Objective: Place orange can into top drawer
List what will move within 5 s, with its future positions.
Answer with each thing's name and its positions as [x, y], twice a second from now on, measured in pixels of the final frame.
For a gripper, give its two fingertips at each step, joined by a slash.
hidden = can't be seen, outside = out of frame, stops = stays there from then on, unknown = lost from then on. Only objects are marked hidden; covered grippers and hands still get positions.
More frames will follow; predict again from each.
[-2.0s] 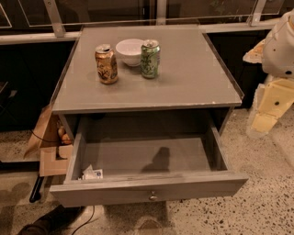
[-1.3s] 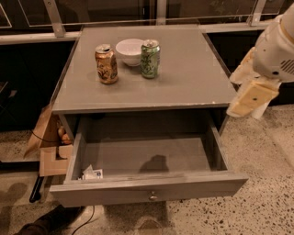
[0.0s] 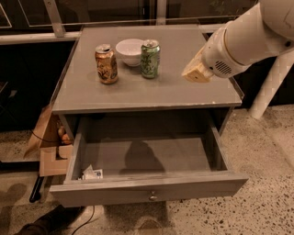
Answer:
robot gripper: [188, 79]/[183, 74] [175, 79]/[170, 74] [161, 78]/[158, 73] [148, 76]/[145, 72] [135, 71]/[133, 67] [123, 67]/[122, 64] [114, 72]/[120, 57] [105, 80]/[122, 48] [99, 81]/[117, 45] [92, 80]/[108, 45] [89, 76]/[103, 48]

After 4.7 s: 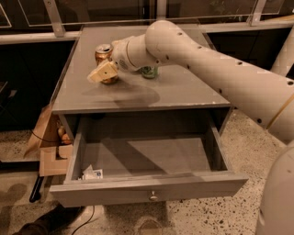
orange can: [107, 65] [104, 65] [102, 66] [100, 66] [100, 63] [99, 66] [98, 71] [103, 84] [112, 110] [120, 131] [126, 134]
robot gripper: [90, 79]/[106, 45] [89, 75]/[101, 49] [89, 71]/[99, 52] [90, 69]/[97, 53] [90, 67]/[97, 49] [87, 70]/[96, 50] [86, 74]/[96, 54] [92, 89]/[102, 67] [101, 116]/[111, 92] [111, 139]/[119, 114] [117, 142]/[125, 117]

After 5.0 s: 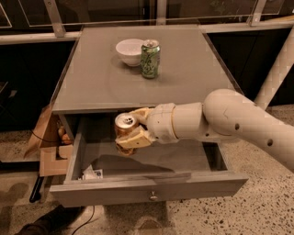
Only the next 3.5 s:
orange can: [126, 134] [136, 138] [142, 142] [146, 147] [146, 151] stops
robot gripper: [117, 142]/[125, 117] [128, 147]/[134, 122] [135, 151]/[141, 127] [139, 155]/[144, 132] [140, 159]/[144, 137] [140, 161]/[144, 140] stops

